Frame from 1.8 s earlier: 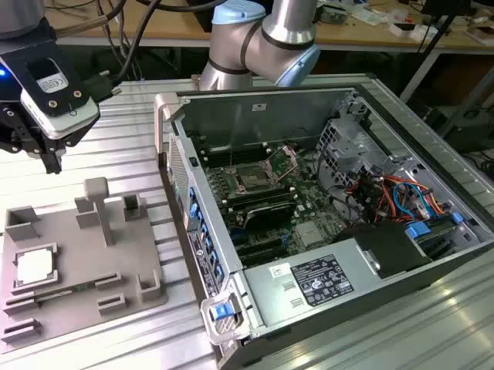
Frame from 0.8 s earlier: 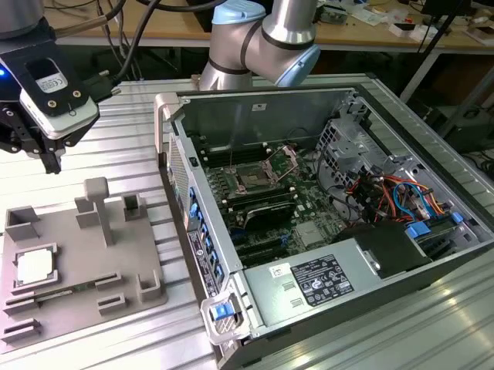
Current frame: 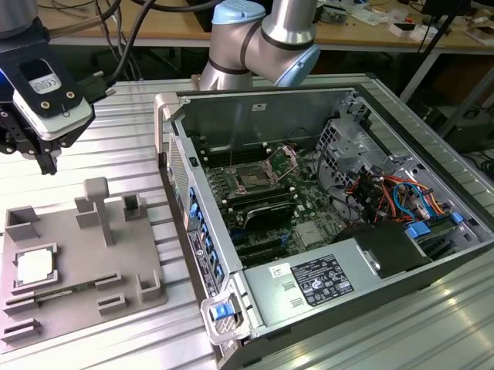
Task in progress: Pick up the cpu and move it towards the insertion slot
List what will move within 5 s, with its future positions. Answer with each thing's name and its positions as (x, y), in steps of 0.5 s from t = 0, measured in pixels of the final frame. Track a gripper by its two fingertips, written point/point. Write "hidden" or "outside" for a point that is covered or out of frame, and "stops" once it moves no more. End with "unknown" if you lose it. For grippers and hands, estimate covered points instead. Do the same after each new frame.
gripper: (52, 170)/(51, 170) (48, 171)/(48, 171) (48, 171)/(48, 171) (48, 171)/(47, 171) (45, 171)/(45, 171) (33, 184)/(10, 188) (36, 185)/(6, 190) (36, 185)/(6, 190) (36, 186)/(6, 191) (34, 188)/(4, 193) (35, 200)/(5, 205)

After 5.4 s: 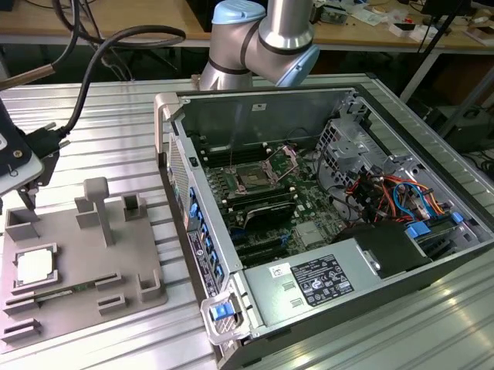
gripper: (33, 206)/(4, 212) (33, 213)/(4, 220) (38, 219)/(2, 228) (45, 225)/outside (48, 228)/(1, 241) (50, 232)/(3, 244) (50, 231)/(3, 243) (50, 231)/(3, 243) (50, 232)/(4, 244) (52, 235)/(7, 247) (55, 242)/(11, 254)

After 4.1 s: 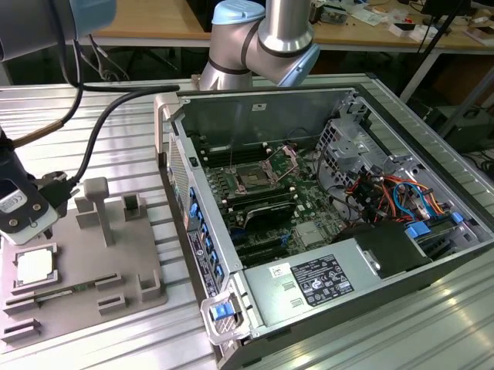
gripper: (50, 232)/(4, 244) (52, 236)/(8, 248) (55, 244)/(12, 256) (56, 248)/(14, 261) (56, 252)/(14, 264) (56, 252)/(15, 264) (57, 252)/(15, 264) (57, 252)/(15, 265) stops

